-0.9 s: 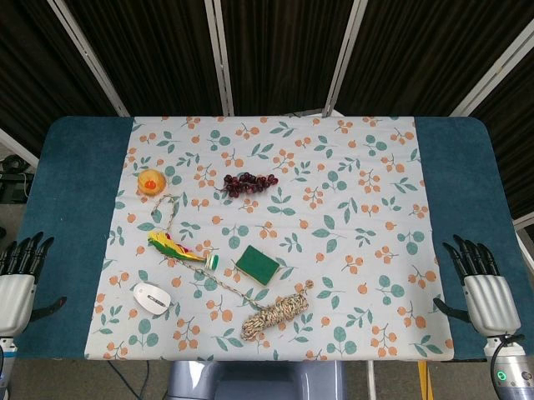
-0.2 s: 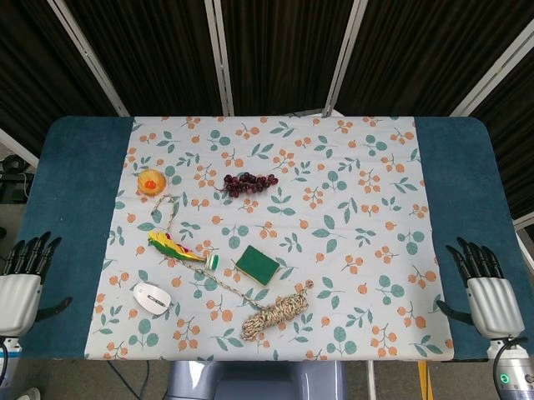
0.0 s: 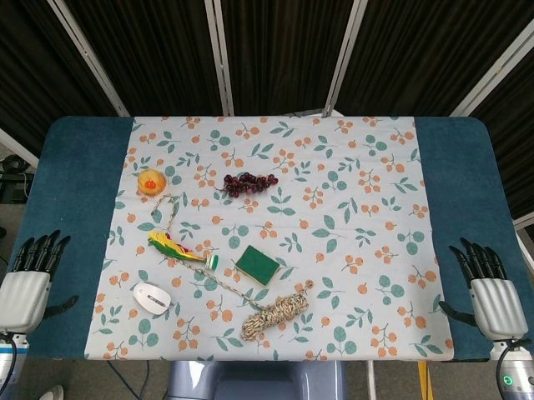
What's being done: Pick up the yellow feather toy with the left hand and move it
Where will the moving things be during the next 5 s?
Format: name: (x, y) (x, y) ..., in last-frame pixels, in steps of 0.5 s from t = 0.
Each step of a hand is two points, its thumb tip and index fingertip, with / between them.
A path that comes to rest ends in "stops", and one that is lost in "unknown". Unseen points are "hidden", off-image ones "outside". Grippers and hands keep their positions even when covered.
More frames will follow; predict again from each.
yellow feather shuttlecock toy: (179, 250) (179, 250) (179, 250) (179, 250) (179, 250) (179, 250) (180, 251) (183, 250) (186, 240) (193, 227) (199, 229)
left robot hand: (78, 297)/(69, 237) (108, 263)/(113, 233) (130, 245)/(134, 226) (141, 243)/(145, 227) (148, 242)/(151, 228) (151, 243)/(153, 229) (153, 246)/(155, 234) (154, 245)/(155, 237) (158, 233)/(160, 227) (171, 218)/(174, 211) (186, 221)/(191, 215)

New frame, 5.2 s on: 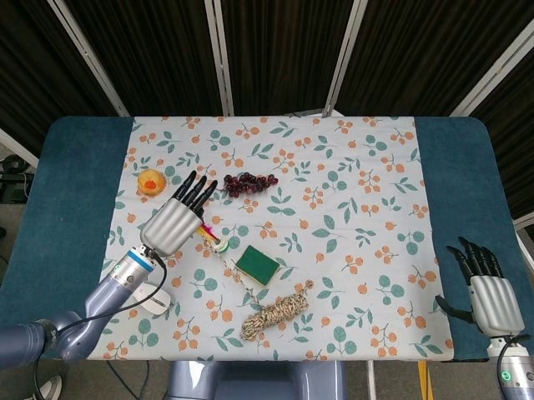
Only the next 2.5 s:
yellow feather shuttlecock toy: (202, 229) (195, 239) (189, 238) (206, 245) (218, 248) (214, 249)
left robot hand: (192, 222)/(198, 216) (185, 233)/(190, 227) (174, 229)/(178, 223) (200, 240)/(204, 235) (217, 248)/(222, 244) (213, 254)/(241, 219)

